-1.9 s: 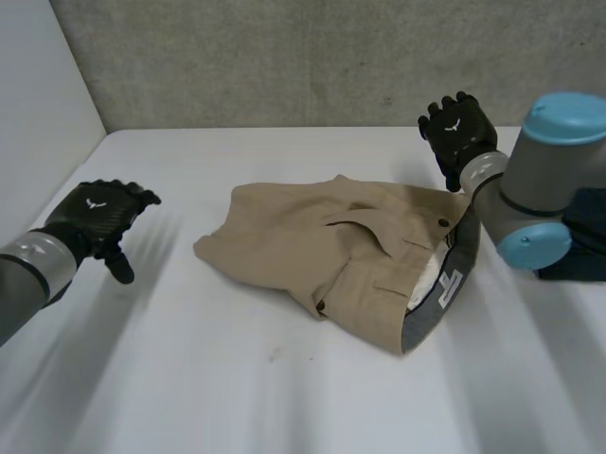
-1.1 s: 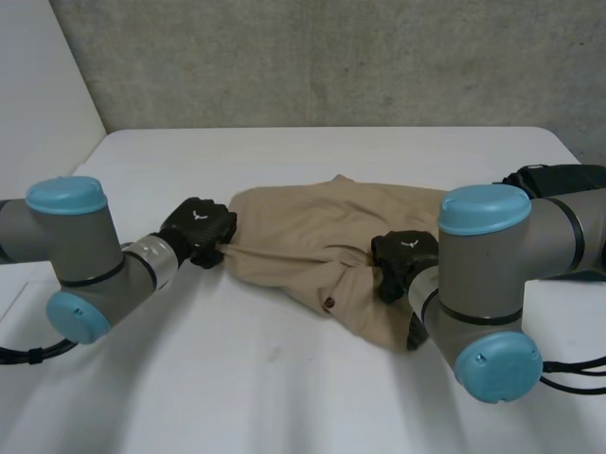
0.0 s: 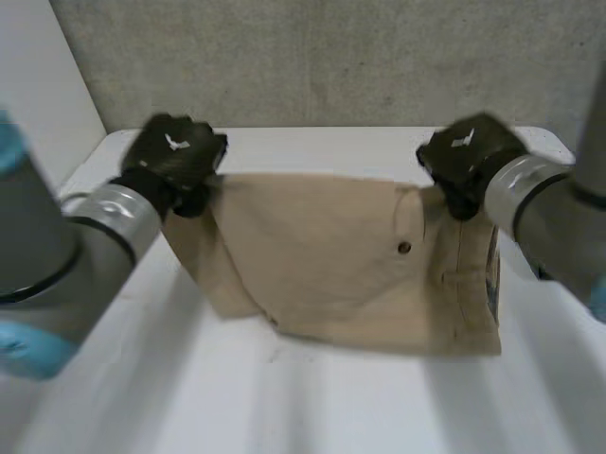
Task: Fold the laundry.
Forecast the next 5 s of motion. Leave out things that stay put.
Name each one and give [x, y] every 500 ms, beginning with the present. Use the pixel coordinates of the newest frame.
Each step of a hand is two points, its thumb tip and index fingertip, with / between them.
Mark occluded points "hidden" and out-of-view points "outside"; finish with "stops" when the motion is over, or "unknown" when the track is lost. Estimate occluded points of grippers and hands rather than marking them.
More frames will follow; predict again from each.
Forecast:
tan shorts: [341, 258] [346, 288] [343, 118] [314, 199] [309, 215] [303, 231] [299, 241] [303, 243] [309, 246] [312, 239] [318, 221]
left robot hand: [203, 201]/[216, 174] [217, 230]/[228, 204] [184, 17]/[198, 0] [214, 248]/[231, 213] [210, 283]/[227, 245] [206, 318]/[223, 277] [198, 319]/[211, 284] [199, 311]/[210, 277] [214, 340]/[227, 304] [213, 300]/[220, 279] [217, 226]/[225, 205]
right robot hand: [455, 208]/[428, 174] [437, 275]/[415, 226] [464, 8]/[441, 0] [416, 219]/[397, 188] [407, 245]/[384, 211] [398, 271]/[371, 234] [402, 271]/[378, 242] [419, 249]/[403, 233] [425, 252]/[410, 237] [429, 277]/[405, 234] [419, 299]/[395, 237]

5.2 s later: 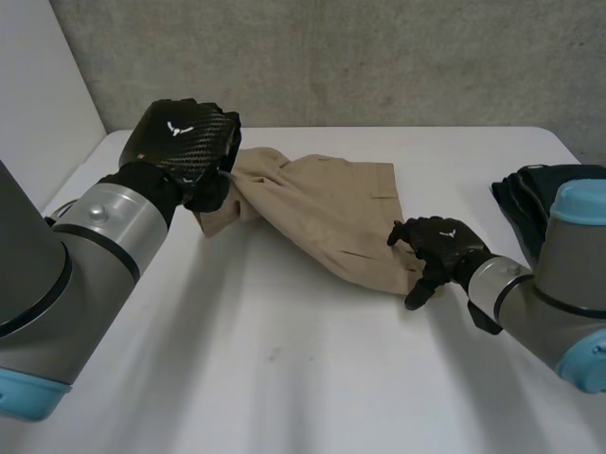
tan shorts: [320, 212] [325, 227] [337, 261] [338, 255] [320, 215] [314, 271] [312, 316] [312, 316] [308, 314] [304, 312] [301, 311]
left robot hand: [222, 192]/[229, 170] [198, 230]/[205, 210] [181, 276]/[191, 255] [204, 247]/[216, 225] [192, 263]/[206, 238] [185, 341]/[228, 278] [198, 351]/[249, 274] [240, 244]/[262, 197] [221, 245]/[240, 205] [202, 246]/[217, 214] [200, 250]/[211, 226]
right robot hand: [411, 304]/[391, 241] [440, 264]/[424, 235] [476, 239]/[453, 212] [454, 243]/[432, 213] [421, 239]/[398, 209] [445, 311]/[409, 276] [464, 365]/[419, 325] [459, 371]/[417, 327] [461, 368]/[419, 324] [464, 365]/[422, 321] [465, 364]/[423, 319]

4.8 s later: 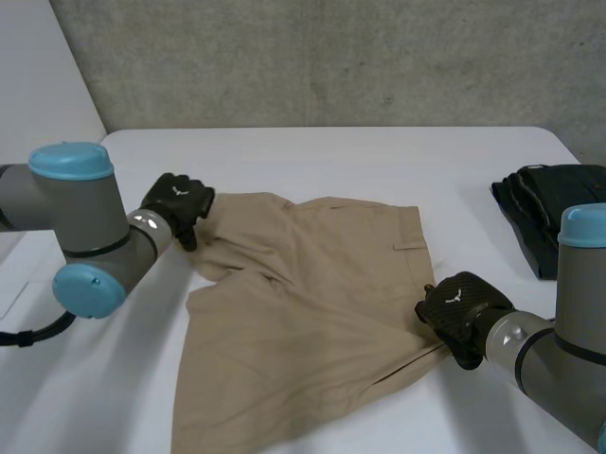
tan shorts: [301, 311] [301, 311] [300, 311] [299, 311] [299, 311] [299, 311] [298, 311] [298, 308] [301, 301] [303, 296] [301, 303]
left robot hand: [191, 247]/[204, 219] [206, 254]/[216, 233] [192, 261]/[201, 236] [181, 257]/[190, 237] [155, 273]/[169, 236] [187, 258]/[198, 224] [177, 257]/[185, 233] [184, 289]/[194, 260] [215, 369]/[233, 314] [237, 432]/[260, 361] [222, 420]/[238, 376]
right robot hand: [465, 363]/[423, 319] [465, 364]/[423, 319] [465, 361]/[423, 317] [465, 361]/[423, 317] [466, 358]/[424, 315] [466, 358]/[424, 314] [466, 355]/[426, 311] [461, 343]/[425, 301] [446, 315]/[420, 281] [436, 294]/[418, 267] [442, 300]/[426, 276]

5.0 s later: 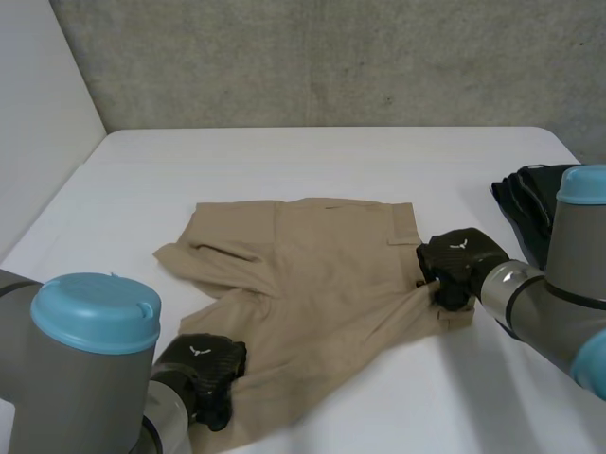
tan shorts: [301, 303] [302, 309] [303, 313] stops
left robot hand: [222, 420]/[238, 376] [216, 413]/[232, 378] [212, 413]/[231, 372] [213, 412]/[235, 353] [218, 393]/[238, 330] [218, 374]/[237, 309] [212, 357]/[232, 293] [212, 334]/[230, 271] [209, 319]/[226, 256] [209, 321]/[227, 259] [208, 325]/[227, 262]
right robot hand: [442, 300]/[426, 276] [453, 328]/[433, 303] [460, 346]/[438, 319] [460, 349]/[435, 314] [456, 350]/[426, 299] [453, 349]/[421, 286] [451, 345]/[421, 279] [447, 340]/[417, 271] [443, 334]/[413, 265] [444, 337]/[413, 269] [444, 338]/[415, 276]

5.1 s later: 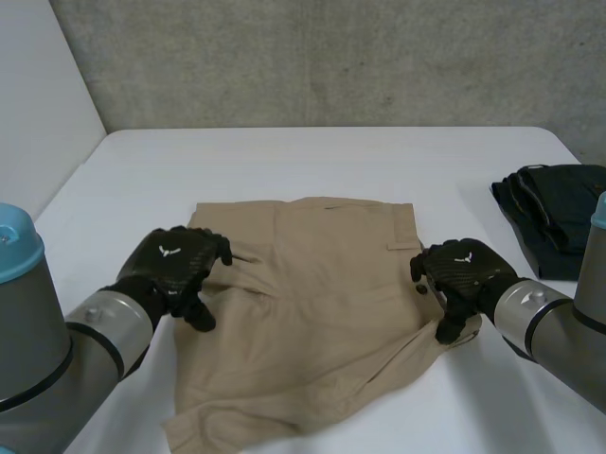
tan shorts: [305, 317] [301, 312] [301, 314] [302, 269] [303, 242] [303, 242] [357, 249] [336, 250] [329, 259] [330, 270] [329, 265]
left robot hand: [208, 325]/[227, 263] [199, 404]/[225, 340] [212, 413]/[232, 382] [210, 263]/[225, 203] [207, 201]/[219, 121] [205, 270]/[216, 184] [203, 268]/[214, 181] [191, 232]/[194, 141] [284, 229]/[301, 145] [289, 296]/[298, 225] [278, 222]/[310, 127]
right robot hand: [444, 338]/[416, 278] [447, 319]/[429, 294] [453, 329]/[435, 306] [437, 239]/[424, 188] [425, 211]/[413, 149] [419, 277]/[401, 232] [497, 244]/[483, 217] [327, 266]/[307, 246] [386, 239]/[359, 166] [382, 281]/[355, 221] [428, 233]/[410, 157]

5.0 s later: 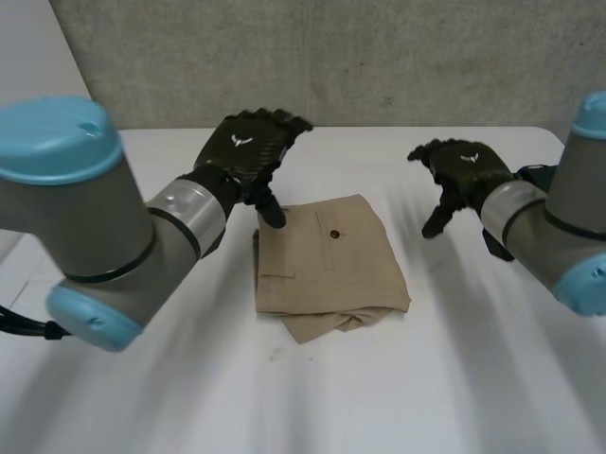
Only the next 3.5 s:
tan shorts: [329, 265] [327, 263] [325, 261] [340, 257] [423, 239] [506, 222] [572, 209] [569, 217]
left robot hand: [278, 222]/[310, 127] [289, 225]/[324, 124] [299, 228]/[339, 121] [307, 232]/[351, 120] [308, 235]/[352, 124] [309, 239]/[353, 129] [304, 236]/[345, 126] [276, 208]/[306, 95]
right robot hand: [428, 233]/[410, 157] [405, 251]/[384, 189] [381, 269]/[358, 221] [363, 284]/[337, 246] outside outside outside outside

